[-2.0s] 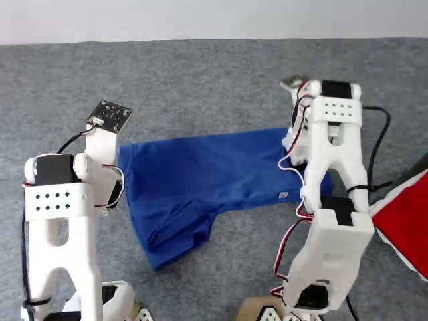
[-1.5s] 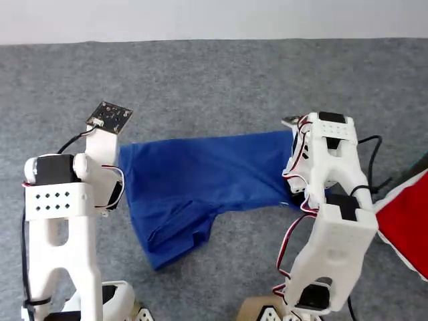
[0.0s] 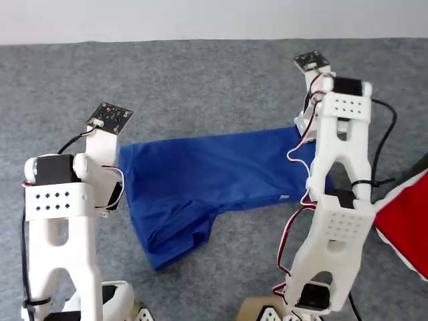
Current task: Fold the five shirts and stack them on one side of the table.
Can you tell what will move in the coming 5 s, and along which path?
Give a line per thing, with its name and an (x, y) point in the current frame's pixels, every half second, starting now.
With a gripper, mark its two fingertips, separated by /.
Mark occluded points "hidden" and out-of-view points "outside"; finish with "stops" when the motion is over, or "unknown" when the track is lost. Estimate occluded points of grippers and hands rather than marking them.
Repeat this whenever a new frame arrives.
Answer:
right gripper: (314, 143)/(315, 140) (320, 139)/(321, 136) (289, 167)/(289, 164) (258, 195)/(257, 192) (214, 214)/(211, 212) (196, 213)/(192, 211) (190, 204)/(187, 202) (196, 185)/(194, 183) (205, 176)/(203, 173) (208, 192)/(206, 189) (208, 213)/(205, 210)

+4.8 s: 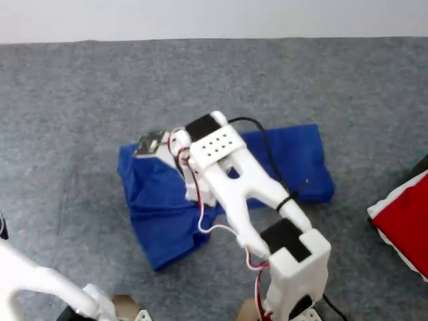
blue shirt: (214, 184) (214, 184) (214, 184) (214, 184) (214, 184) (214, 184) (214, 184) (216, 182) (219, 176) stops
right gripper: (210, 201)/(207, 199) (205, 229)/(202, 227) (218, 241)/(205, 239) (216, 245)/(198, 243) (214, 246)/(195, 245) (212, 246)/(195, 245) (208, 243)/(202, 243) (207, 221)/(204, 221) (202, 191)/(199, 190) (199, 179)/(197, 177) (204, 174)/(201, 171)

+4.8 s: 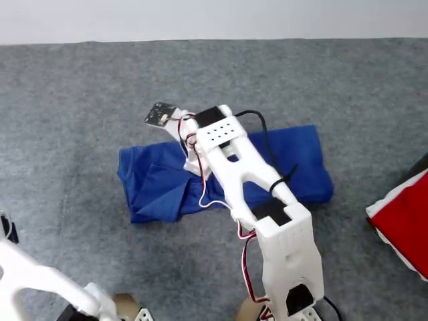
right gripper: (205, 171)/(202, 169) (203, 178)/(200, 176) (202, 185)/(199, 183) (196, 218)/(194, 215) (189, 200)/(186, 197) (186, 182)/(183, 179) (186, 172)/(183, 169) (179, 187)/(176, 185) (169, 189)/(166, 187) (197, 188)/(194, 185) (199, 179)/(196, 176)

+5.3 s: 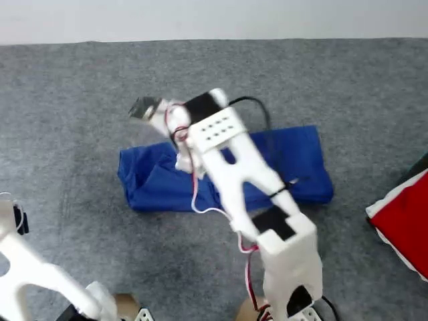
blue shirt: (224, 173) (224, 173) (224, 173) (224, 173) (224, 173) (234, 173) (249, 175) (242, 175) (214, 173) (205, 173) (204, 174)
right gripper: (200, 174)/(197, 171) (263, 146)/(263, 142) (277, 156)/(278, 153) (284, 161)/(289, 151) (284, 164)/(292, 150) (304, 165)/(306, 160) (318, 164)/(320, 160) (284, 158)/(286, 155) (218, 157)/(216, 154) (187, 167)/(184, 163) (186, 164)/(182, 160)

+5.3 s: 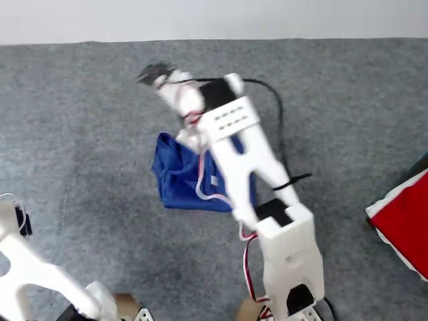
blue shirt: (204, 174) (201, 177) (197, 180) (198, 180) (198, 179) (199, 179) (202, 179) stops
right gripper: (203, 150)/(201, 147) (184, 168)/(182, 165) (165, 185)/(162, 182) (201, 169)/(199, 166) (238, 164)/(237, 161) (238, 154)/(237, 151) (241, 150)/(240, 147) (243, 148)/(241, 144) (233, 148)/(233, 143) (215, 163)/(220, 147) (214, 177)/(220, 148)

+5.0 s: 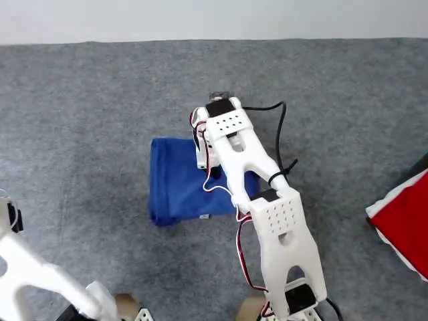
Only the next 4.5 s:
blue shirt: (204, 179) (208, 179) (239, 169) (248, 163) (252, 162) (252, 162) (251, 164) stops
right gripper: (214, 177)/(220, 148) (227, 179)/(229, 171) (272, 162)/(272, 158) (286, 151)/(281, 141) (280, 139)/(276, 132) (239, 152)/(237, 148) (207, 168)/(205, 165) (215, 151)/(213, 147) (197, 165)/(195, 162) (209, 149)/(207, 146)

